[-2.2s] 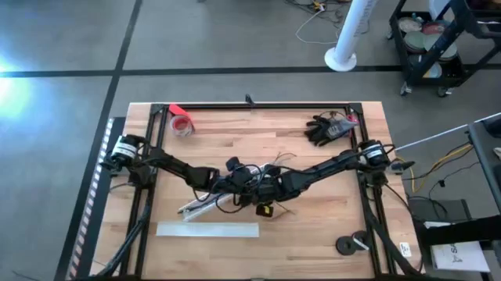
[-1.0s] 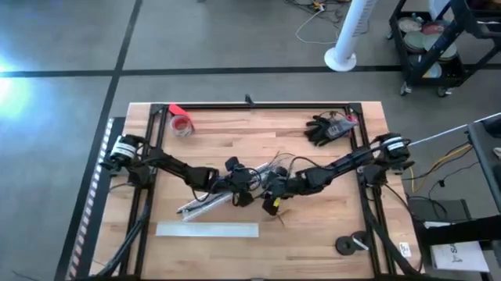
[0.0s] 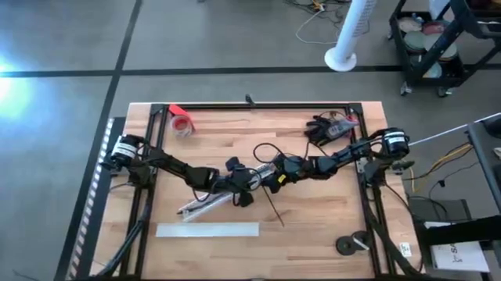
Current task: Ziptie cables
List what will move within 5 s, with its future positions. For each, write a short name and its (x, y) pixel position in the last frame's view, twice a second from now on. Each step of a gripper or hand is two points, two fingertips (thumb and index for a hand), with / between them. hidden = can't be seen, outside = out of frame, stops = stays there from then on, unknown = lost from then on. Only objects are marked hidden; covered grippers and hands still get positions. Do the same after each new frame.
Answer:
black zip tie: (268, 198) (267, 199) (267, 198) (271, 196) (272, 191) (276, 191) (271, 196) (272, 194) (272, 195) (277, 187) (276, 184)

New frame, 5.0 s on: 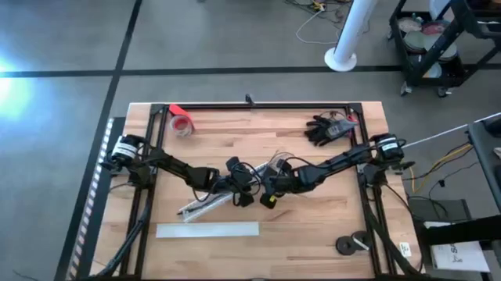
black zip tie: (276, 184) (274, 184) (274, 185) (275, 187) (274, 191) (271, 194) (272, 197) (272, 197) (276, 193) (276, 191) (258, 203)

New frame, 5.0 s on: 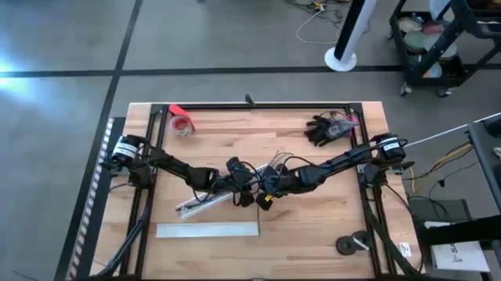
black zip tie: (258, 203) (259, 202) (271, 196) (272, 197) (270, 199) (276, 193) (277, 190) (266, 200) (265, 201) (268, 196) (271, 185)

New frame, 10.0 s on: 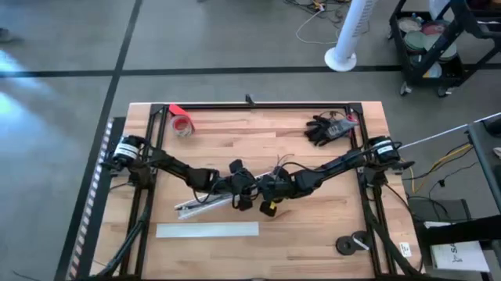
black zip tie: (272, 188) (272, 188) (272, 189) (273, 192) (274, 198) (266, 206) (264, 208) stops
left gripper: (258, 185)/(258, 188) (259, 184)/(259, 187) (260, 184)/(260, 187) (259, 184)/(259, 188) (257, 183)/(258, 190) (252, 187)/(254, 197) (247, 204)/(250, 216) (247, 207)/(250, 220) (247, 211)/(250, 225) (248, 214)/(250, 229) (248, 215)/(252, 229)
right gripper: (254, 186)/(254, 189) (254, 186)/(254, 189) (255, 186)/(255, 189) (256, 185)/(256, 190) (258, 182)/(257, 193) (260, 185)/(260, 201) (261, 208)/(261, 224) (261, 207)/(261, 222) (261, 206)/(261, 220) stops
human hand: outside outside outside outside (6, 28)/(16, 30) (4, 55)/(11, 52) outside outside outside outside outside

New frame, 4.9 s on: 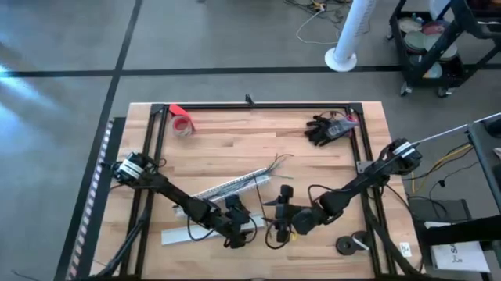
flat white duct cover: (212, 229) (213, 229) (210, 239) (208, 249) (207, 251) (207, 251) (210, 250) (218, 245) (217, 240) (215, 237) (213, 234)
left gripper: (248, 215)/(251, 229) (249, 217)/(253, 229) (244, 213)/(246, 224) (238, 208)/(240, 219) (233, 221)/(232, 235) (234, 240)/(230, 254) (237, 244)/(233, 257) (243, 229)/(242, 242) (241, 223)/(244, 234) (239, 220)/(241, 232) (236, 218)/(239, 231)
right gripper: (261, 205)/(261, 218) (262, 204)/(262, 217) (270, 201)/(269, 214) (277, 198)/(275, 211) (278, 197)/(276, 211) (278, 196)/(276, 209) (278, 194)/(275, 207) stops

